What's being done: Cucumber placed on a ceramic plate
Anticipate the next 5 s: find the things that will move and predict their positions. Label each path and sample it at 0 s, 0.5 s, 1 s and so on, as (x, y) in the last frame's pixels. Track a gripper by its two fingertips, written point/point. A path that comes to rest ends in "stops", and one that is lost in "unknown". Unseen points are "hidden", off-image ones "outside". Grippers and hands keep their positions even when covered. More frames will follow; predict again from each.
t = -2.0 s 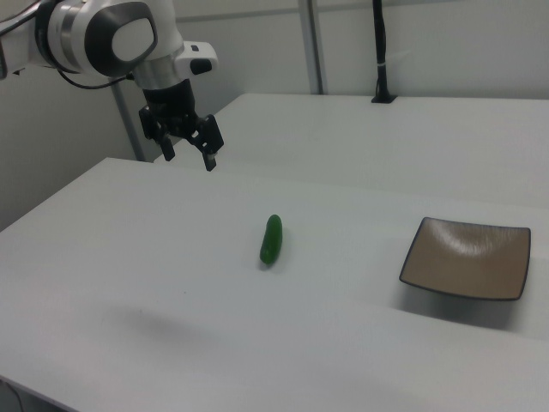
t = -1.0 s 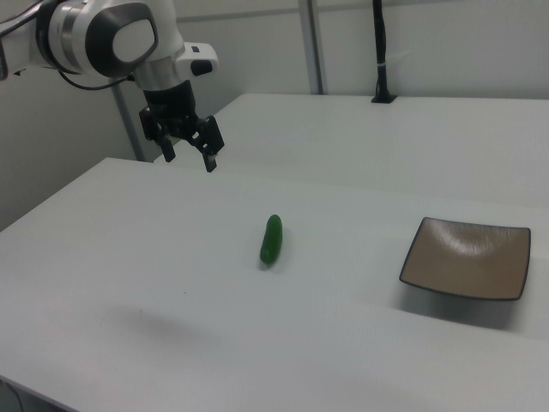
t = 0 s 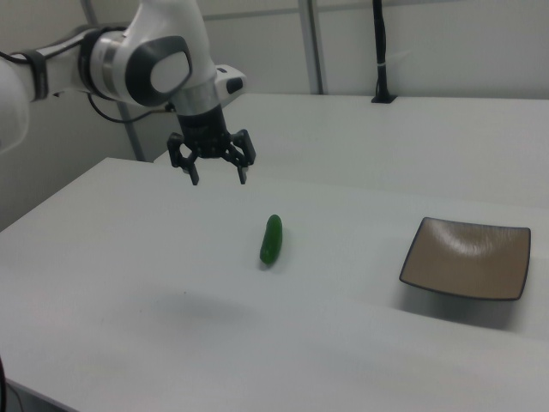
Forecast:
green cucumber: (272, 239) (272, 239) (272, 239) (272, 239) (272, 239) (272, 239) (272, 239) (261, 207) (250, 175) (240, 160) (291, 168)
gripper: (243, 182)/(199, 183) (263, 195)/(222, 196) (282, 212)/(244, 215) (290, 238)/(253, 241) (291, 247)/(255, 249) (289, 250)/(258, 252) (282, 252)/(266, 253) (280, 225)/(263, 226) (259, 190)/(241, 190) (246, 173)/(227, 172) (275, 185)/(255, 183)

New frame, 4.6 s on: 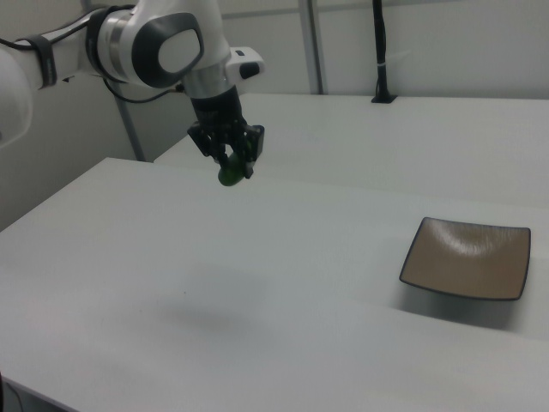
green cucumber: (238, 157) (306, 171) (374, 186) (419, 208) (447, 235) (472, 260) stops
gripper: (249, 175)/(230, 174) (287, 187)/(267, 184) (384, 200)/(363, 199) (443, 227)/(421, 228) (476, 256)/(456, 258) (487, 261)/(457, 263) (493, 249)/(448, 253) (432, 190)/(385, 194) (291, 165)/(250, 155) (209, 171)/(172, 160) (197, 178)/(161, 169)

